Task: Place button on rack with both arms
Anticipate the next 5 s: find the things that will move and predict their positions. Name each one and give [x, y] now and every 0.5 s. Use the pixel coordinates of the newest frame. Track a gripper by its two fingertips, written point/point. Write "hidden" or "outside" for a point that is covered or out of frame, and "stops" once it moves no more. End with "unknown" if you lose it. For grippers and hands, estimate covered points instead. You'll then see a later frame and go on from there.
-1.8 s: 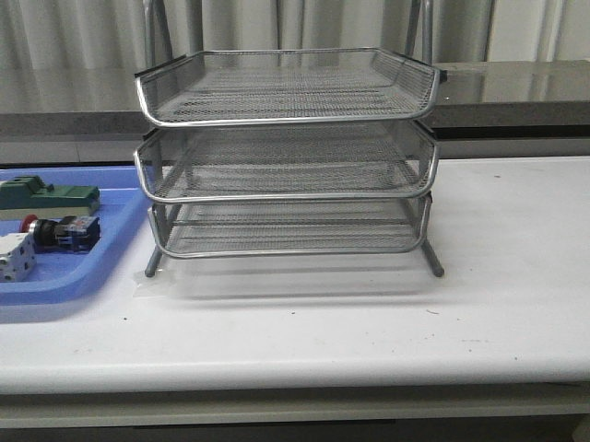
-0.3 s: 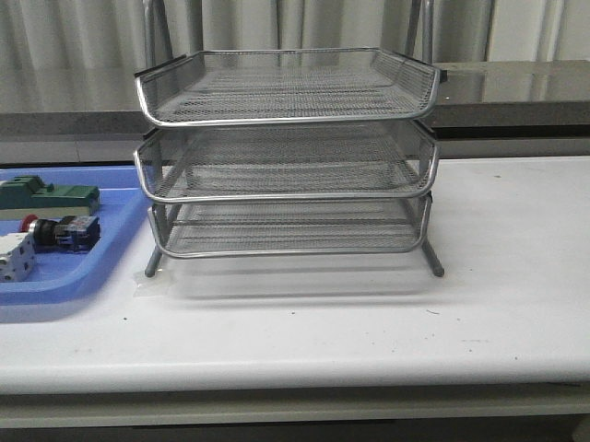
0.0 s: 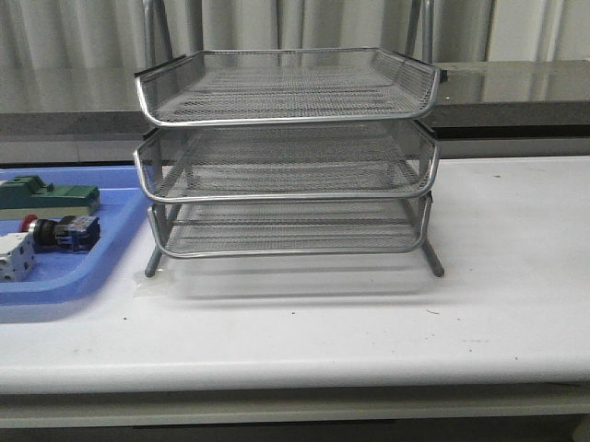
middle wire mesh tray: [287, 161] [287, 161] [287, 161] [287, 161] [287, 161] [287, 161] [287, 161] [286, 159] [285, 165] [284, 172] [283, 184]
robot's right gripper: outside outside [580, 91]/outside [513, 52]/[561, 106] [439, 141]/[476, 189] [404, 183]/[434, 232] [394, 156]/[421, 203] [399, 163]/[415, 190] [404, 180]/[411, 189] [416, 199]/[422, 208] [451, 241]/[458, 251]

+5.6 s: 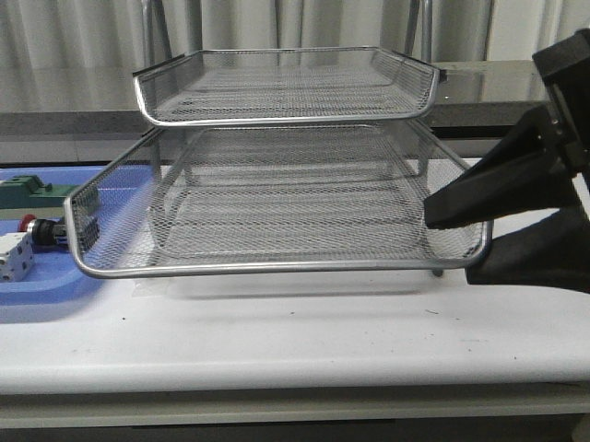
robot's right gripper: [429, 223]/[462, 272] [520, 239]/[568, 272] outside outside outside stops

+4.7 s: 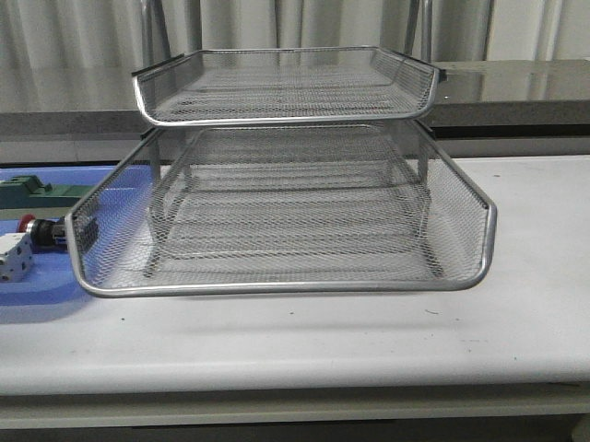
red-capped push button: [60, 233] [60, 233] [60, 233] [60, 233] [60, 233] [60, 233] [60, 231] [57, 208] [52, 111] [77, 6] [199, 49]
robot's left gripper: outside outside outside/[3, 118] [37, 172]/[55, 194] [57, 209]/[61, 239] [65, 228]/[67, 260] [66, 241]/[67, 267] [72, 221]/[74, 235] [61, 122]/[67, 131] outside/[98, 7] [223, 49]/[229, 60]

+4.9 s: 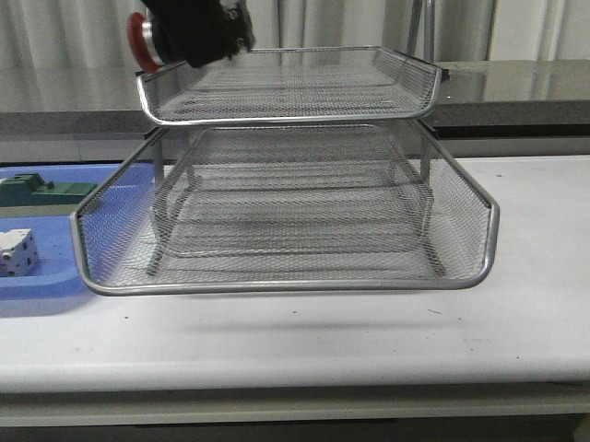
red-capped push button: [191, 36] [274, 163] [282, 181] [289, 198] [294, 209] stops
robot's left gripper: [209, 41]/[215, 52] [294, 176]/[301, 194] [308, 196]/[316, 214] [303, 192]/[317, 220] [271, 28]/[297, 37] outside outside outside outside outside outside

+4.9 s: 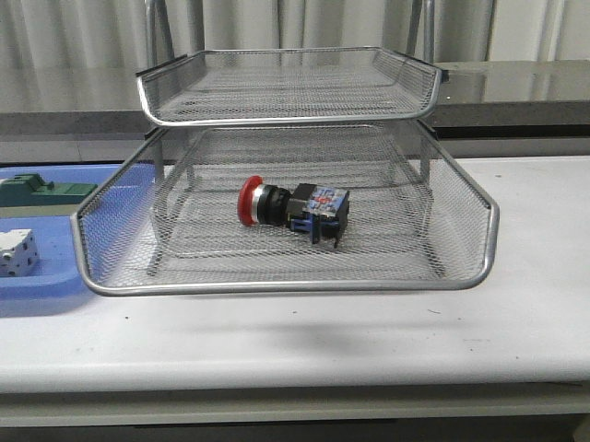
middle wire mesh tray: [284, 209] [284, 209] [284, 209] [284, 208] [285, 205] [286, 200] [287, 182] [288, 165] stops
red-capped push button: [294, 209] [294, 209] [294, 209] [294, 208] [293, 205] [293, 199] [295, 178] [296, 157] stops
robot's right gripper: outside outside [550, 235]/[550, 235] [370, 319]/[370, 319] [292, 349]/[292, 349] [284, 310]/[284, 310] [329, 259]/[329, 259] [314, 218]/[314, 218] [310, 205]/[310, 205] [431, 100]/[431, 100] outside

